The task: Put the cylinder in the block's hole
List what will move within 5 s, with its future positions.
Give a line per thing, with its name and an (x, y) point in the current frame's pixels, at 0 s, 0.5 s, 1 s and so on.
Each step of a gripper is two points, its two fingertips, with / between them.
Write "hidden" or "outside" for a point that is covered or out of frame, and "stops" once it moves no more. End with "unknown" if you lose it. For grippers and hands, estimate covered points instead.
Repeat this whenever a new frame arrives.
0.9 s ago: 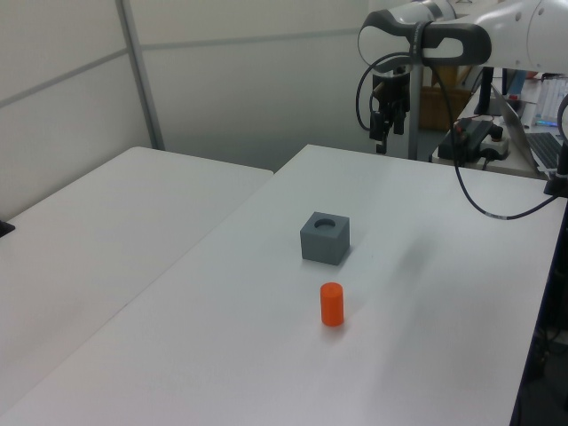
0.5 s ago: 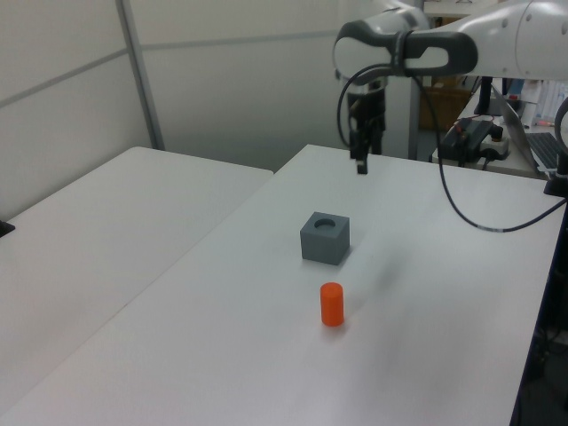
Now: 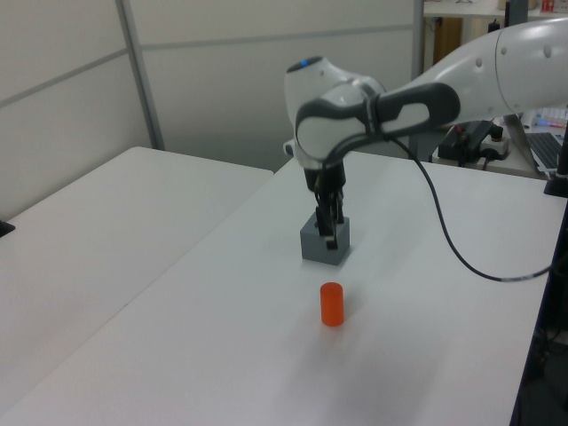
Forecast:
orange cylinder: (332, 304) (332, 304) (332, 304) (333, 308) (323, 263) (324, 220) (323, 205) (325, 210) (323, 214) stops
gripper: (340, 223)/(334, 247) (344, 259)/(342, 286) (331, 277)/(332, 306) (334, 292)/(335, 309) (326, 234)/(322, 248) (336, 182)/(328, 194) (330, 192)/(322, 203) (332, 199)/(324, 210) (334, 203)/(326, 215) (342, 176)/(326, 196) (355, 151)/(339, 170)

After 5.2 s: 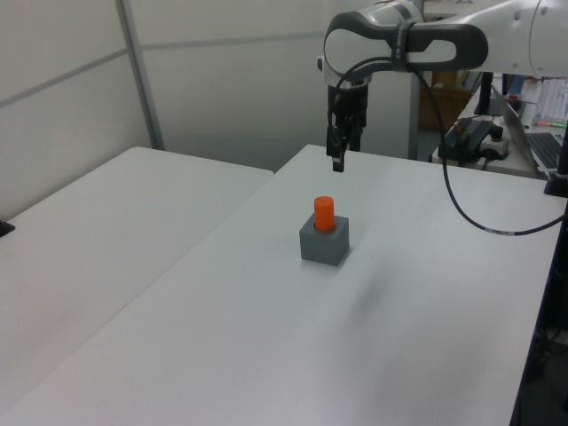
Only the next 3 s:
gripper: (355, 151)/(339, 171) (350, 168)/(337, 188) (350, 168)/(337, 188) (354, 166)/(341, 185) (355, 165)/(342, 185) (358, 163)/(344, 183) unknown

